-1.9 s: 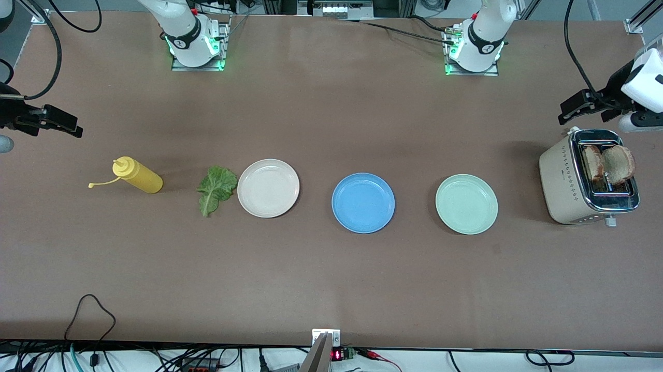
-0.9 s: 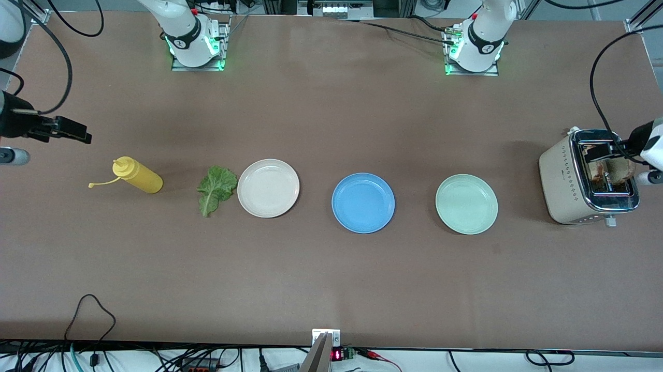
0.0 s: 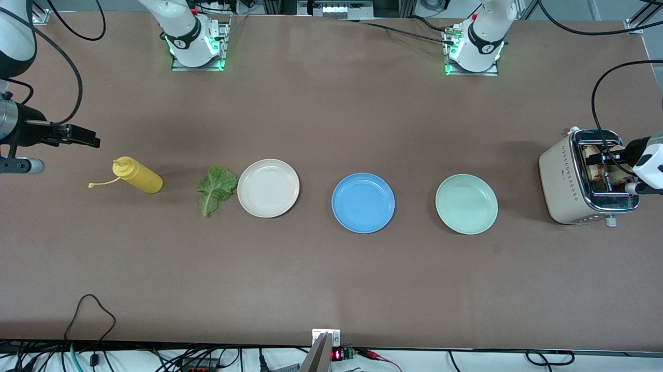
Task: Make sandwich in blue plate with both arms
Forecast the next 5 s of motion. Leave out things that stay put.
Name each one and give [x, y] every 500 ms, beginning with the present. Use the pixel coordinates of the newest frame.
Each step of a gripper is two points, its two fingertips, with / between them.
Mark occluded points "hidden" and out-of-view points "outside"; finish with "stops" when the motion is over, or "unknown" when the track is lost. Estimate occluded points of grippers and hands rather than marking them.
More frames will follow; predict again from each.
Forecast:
slice of bread: [594, 165] [595, 164] [620, 151] [514, 153] [416, 167] [364, 189] [353, 201] [359, 202] [366, 204] stops
robot's left gripper: [587, 162]/[607, 161] [592, 158]/[595, 158] [631, 136]/[635, 136] [536, 131]/[539, 132] [415, 148]/[418, 149] [364, 174]/[367, 175] [355, 186]/[357, 186] [362, 194]/[368, 194] [379, 207]/[403, 206] [432, 204]/[466, 203] [496, 210]/[533, 206]
robot's right gripper: [59, 142]/[97, 144] [70, 147]/[106, 148] [73, 152]/[109, 152] [71, 156]/[108, 157] [69, 156]/[106, 157] [71, 158]/[107, 159] [83, 171]/[118, 175] [145, 189]/[176, 198] [176, 206]/[203, 217] [191, 207]/[216, 218] [190, 203]/[214, 213]

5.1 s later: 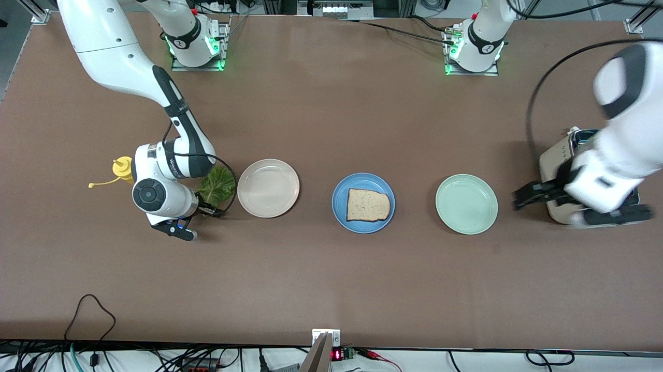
green lettuce leaf: [217, 189] [217, 187] [207, 182] [229, 170] [287, 176] [328, 189] [361, 202] [368, 205] stops
robot's left gripper: [518, 205]/[555, 202] [577, 163]/[617, 159] [559, 145]/[598, 142] [558, 140]/[597, 136] [557, 137]/[597, 136] stops
robot's right gripper: [191, 203]/[214, 212] [201, 207]/[205, 208] [189, 205]/[190, 205] [209, 193]/[210, 193] [268, 195]/[269, 196] [319, 209]/[319, 210] [346, 212]/[346, 213] [344, 206]/[346, 225] [286, 186]/[295, 215] [166, 150]/[185, 167] [98, 140]/[124, 141]

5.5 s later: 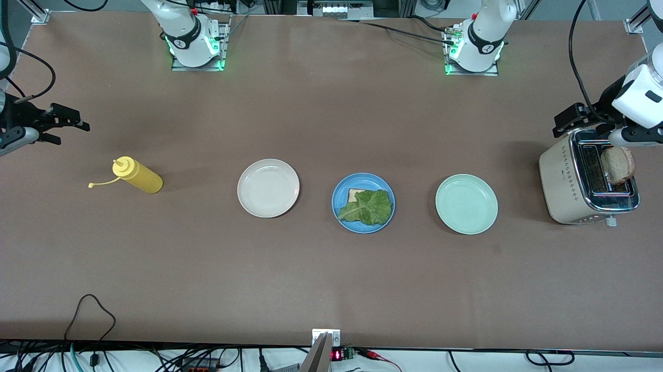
yellow mustard squeeze bottle: [138, 175] [138, 175] [138, 175] [138, 175] [139, 175] [141, 176] [144, 175] [146, 175] [148, 184] [160, 193] [203, 185]
robot's right gripper: [60, 141]/[87, 128] [61, 157]/[83, 136] [86, 171]/[102, 148] [101, 183]/[115, 159] [119, 193]/[131, 168] [130, 195]/[140, 169] [143, 190]/[151, 164] [151, 191]/[158, 166] [156, 196]/[162, 178] [163, 206]/[171, 189] [195, 194]/[206, 178]

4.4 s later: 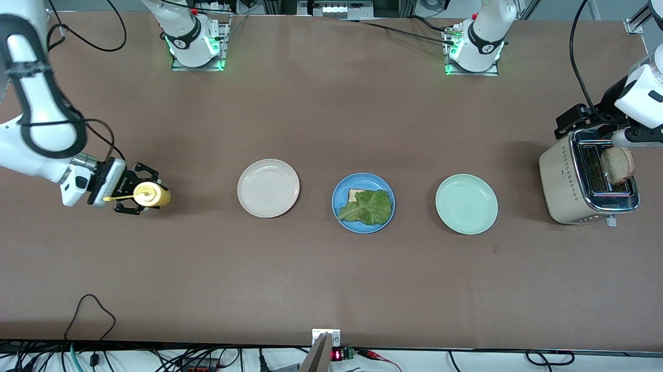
yellow mustard squeeze bottle: [151, 194] [191, 187] [255, 173] [289, 172] [305, 183] [272, 196] [205, 180] [141, 168] [127, 169] [135, 171] [138, 173]
robot's right gripper: [158, 207]/[166, 190] [186, 197]/[197, 181] [233, 182]/[244, 167] [279, 181]/[289, 168] [299, 192]/[308, 180] [262, 205]/[274, 192] [191, 188]/[203, 172] [137, 183]/[145, 165] [135, 181]/[141, 164] [145, 183]/[149, 167] [148, 184]/[152, 169]

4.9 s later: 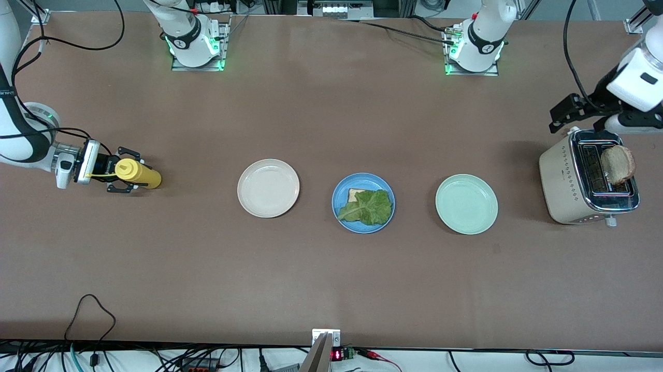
slice of bread: [617, 165] [617, 165] [617, 165] [617, 165] [603, 163] [578, 160] [554, 157] [454, 172] [407, 181] [381, 186] [355, 191]
robot's left gripper: [552, 130]/[593, 129] [615, 161]/[651, 155] [625, 169]/[654, 165] [615, 161]/[634, 161] [616, 161]/[622, 160] [649, 146]/[653, 146] [596, 137]/[598, 138] [462, 166]/[465, 167] [388, 181]/[391, 182] [368, 184]/[370, 184] [360, 183]/[362, 183]
robot's right gripper: [148, 184]/[152, 169] [146, 186]/[151, 167] [142, 189]/[149, 163] [132, 186]/[140, 160] [103, 184]/[114, 159] [26, 173]/[45, 146] outside/[2, 139] [10, 145]/[50, 122] [54, 127]/[96, 119] [37, 134]/[79, 131] [37, 131]/[78, 132]

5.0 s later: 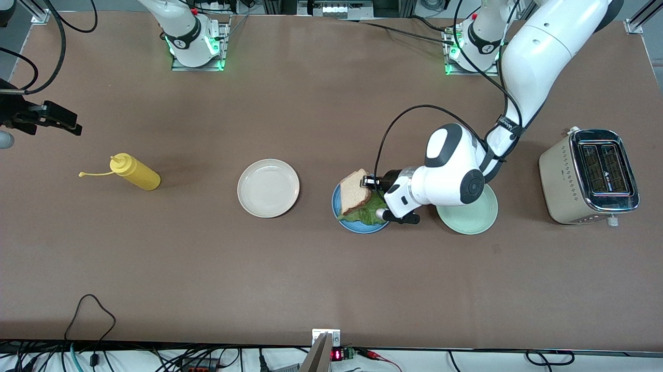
robot's left gripper: [360, 183]/[363, 183] [365, 188]/[369, 189] [367, 200]/[385, 203] [385, 200]/[409, 206] [447, 209]/[477, 215] [510, 207]/[548, 208] [577, 162]/[619, 158] [566, 156]/[606, 153] [550, 155]/[591, 154] [557, 156]/[598, 155] [573, 152]/[615, 149]

